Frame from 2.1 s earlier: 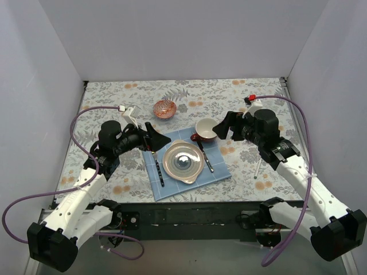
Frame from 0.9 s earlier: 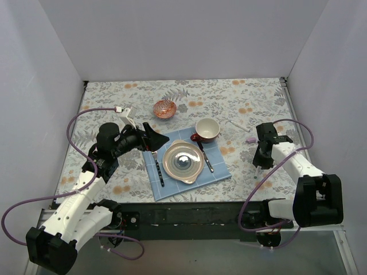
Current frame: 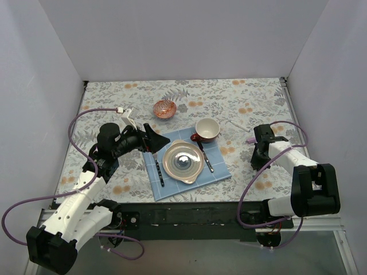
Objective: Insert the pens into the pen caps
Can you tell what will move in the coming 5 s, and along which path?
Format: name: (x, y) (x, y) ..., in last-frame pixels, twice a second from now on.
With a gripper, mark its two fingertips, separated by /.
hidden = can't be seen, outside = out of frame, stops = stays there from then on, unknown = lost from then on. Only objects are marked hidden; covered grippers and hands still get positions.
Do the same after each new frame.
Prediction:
white pen with green tip: (257, 168) (253, 160) (231, 148) (225, 148) (224, 150) (224, 154) (223, 153) (223, 153) (219, 152) (212, 151) (209, 148)
robot's left gripper: (156, 137)/(169, 139) (167, 146)/(176, 147) (204, 161)/(211, 163) (218, 157)/(223, 159) (225, 159)/(225, 159) (221, 165)/(222, 166) (222, 165)/(224, 166) (224, 166)/(224, 167) (221, 165)/(222, 165) (209, 158)/(211, 159) (210, 158)/(212, 158)
robot's right gripper: (256, 168)/(257, 169) (252, 160)/(253, 160) (230, 149)/(230, 150) (224, 150)/(224, 150) (221, 150)/(223, 151) (221, 146)/(223, 146) (221, 146)/(221, 146) (219, 148)/(220, 148) (216, 149)/(220, 149) (213, 147)/(216, 145) (211, 145)/(213, 142)

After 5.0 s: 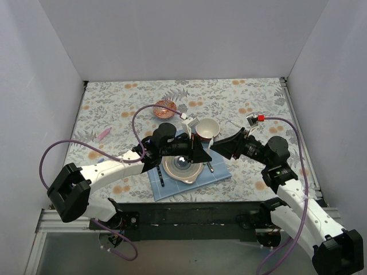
white pen with green tip: (209, 148) (207, 147) (207, 148) (206, 149) (205, 150) (205, 147) (207, 142) (207, 142) (207, 144) (212, 143) (214, 142)
robot's left gripper: (210, 158)/(212, 159) (211, 157)/(212, 158) (212, 158)/(213, 159) (211, 160)/(212, 161) (210, 160)/(211, 161) (209, 159)/(212, 162) (210, 160)/(211, 160) (210, 160)/(210, 161) (209, 163)/(209, 164) (143, 136)/(152, 124) (96, 168)/(96, 153)
robot's right gripper: (211, 145)/(213, 143) (202, 146)/(205, 143) (201, 147)/(204, 145) (204, 147)/(206, 145) (203, 146)/(204, 145) (203, 144)/(203, 144) (205, 138)/(205, 138) (202, 146)/(203, 145) (200, 152)/(200, 152) (209, 139)/(209, 139) (209, 146)/(209, 146)

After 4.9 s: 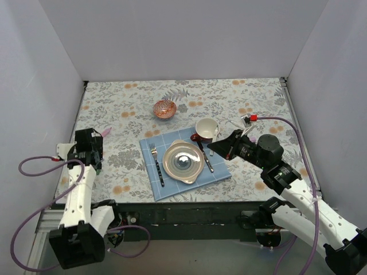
white pen with green tip: (214, 142) (214, 144) (212, 144) (210, 144) (208, 145) (206, 144) (209, 141) (213, 143) (215, 144) (218, 143) (220, 143)
green pen cap: (98, 171) (98, 171) hidden hidden hidden hidden hidden hidden (132, 148) (131, 150) (130, 151)
robot's left gripper: (97, 160)/(97, 142) (102, 183)/(102, 169) (101, 178)/(100, 164) (98, 176)/(98, 162) (97, 177)/(97, 166) (96, 175)/(96, 169) (97, 171)/(97, 165) (109, 161)/(111, 155) (128, 149)/(134, 147) (129, 151)/(134, 152) (120, 136)/(132, 134)
robot's right gripper: (209, 144)/(209, 144) (209, 147)/(210, 147) (208, 148)/(208, 148) (206, 149)/(206, 149) (204, 149)/(204, 149) (202, 148)/(202, 148) (204, 146)/(204, 146) (208, 147)/(208, 147) (209, 146)/(210, 146) (213, 146)/(213, 146) (215, 146)/(216, 146)

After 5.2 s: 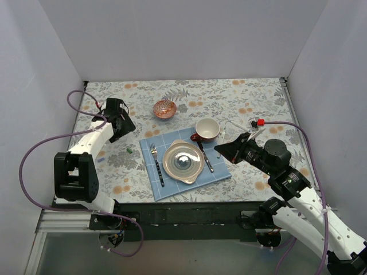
white pen with green tip: (221, 143) (223, 143) (224, 143) (224, 143) (213, 150) (192, 161) (181, 165) (181, 163) (181, 161) (182, 160) (183, 158)
green pen cap: (130, 151) (130, 151) (130, 151) (129, 153) hidden (174, 142) (176, 142) (177, 143) (178, 143) (180, 144) (181, 143)
robot's left gripper: (117, 138)/(130, 130) (123, 150)/(128, 141) (124, 157)/(128, 150) (126, 156)/(129, 151) (127, 155)/(128, 153) (161, 136)/(163, 135) (176, 140)/(177, 139) (178, 143)/(179, 143) (178, 145)/(179, 144) (179, 148)/(184, 148) (179, 146)/(186, 150)
robot's right gripper: (216, 146)/(216, 146) (218, 145)/(218, 145) (218, 145)/(218, 145) (219, 145)/(219, 145) (213, 150)/(213, 150) (184, 172)/(184, 172) (177, 170)/(177, 170) (177, 167)/(177, 167) (178, 166)/(178, 166) (178, 161)/(178, 161) (179, 162)/(179, 161)

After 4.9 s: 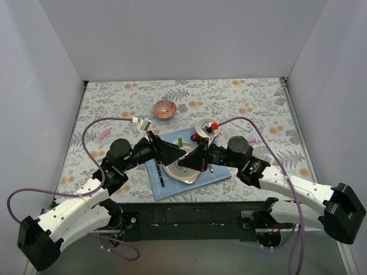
white pen with green tip: (183, 158) (184, 160) (185, 163) (186, 164) (188, 166) (188, 163) (190, 162) (196, 158) (200, 151) (212, 139) hidden
green pen cap: (181, 142) (182, 145) (182, 149) (183, 150) (183, 151) (182, 150) (184, 149) (191, 145) (197, 137) (212, 124) hidden
robot's left gripper: (179, 146)/(186, 150) (182, 141)/(187, 148) (182, 139)/(186, 144) (185, 142)/(187, 144) (186, 145)/(186, 146) (185, 143)/(186, 144) (184, 144)/(185, 145) (194, 141)/(194, 142) (198, 130)/(202, 131) (185, 122)/(204, 128) (142, 127)/(162, 124)
robot's right gripper: (178, 162)/(178, 161) (180, 165)/(180, 165) (180, 167)/(180, 167) (180, 168)/(180, 168) (183, 169)/(183, 169) (185, 165)/(185, 165) (186, 165)/(186, 164) (192, 161)/(192, 161) (194, 152)/(194, 152) (210, 140)/(211, 140) (235, 151)/(235, 151)

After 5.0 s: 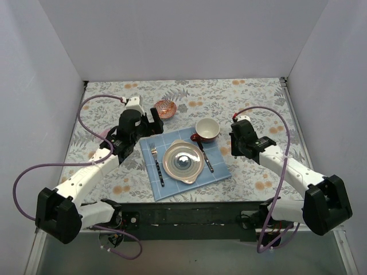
pink highlighter pen: (104, 134) (104, 134) (104, 134) hidden (104, 134) (104, 134) (104, 134) hidden (160, 130) (168, 137) (171, 139)
robot's left gripper: (142, 125)/(162, 122) (141, 123)/(161, 121) (138, 122)/(158, 121) (116, 125)/(137, 125) (107, 128)/(123, 132) (101, 129)/(115, 134) (102, 135)/(110, 137) (121, 143)/(125, 145) (154, 130)/(157, 132) (167, 139)/(170, 142) (172, 142)/(175, 144)
robot's right gripper: (234, 150)/(235, 150) (235, 158)/(237, 158) (234, 157)/(239, 156) (219, 139)/(229, 137) (211, 145)/(219, 142) (208, 152)/(215, 149) (208, 155)/(216, 152) (207, 154)/(214, 151) (187, 136)/(197, 136) (170, 132)/(179, 131) (167, 131)/(168, 131)

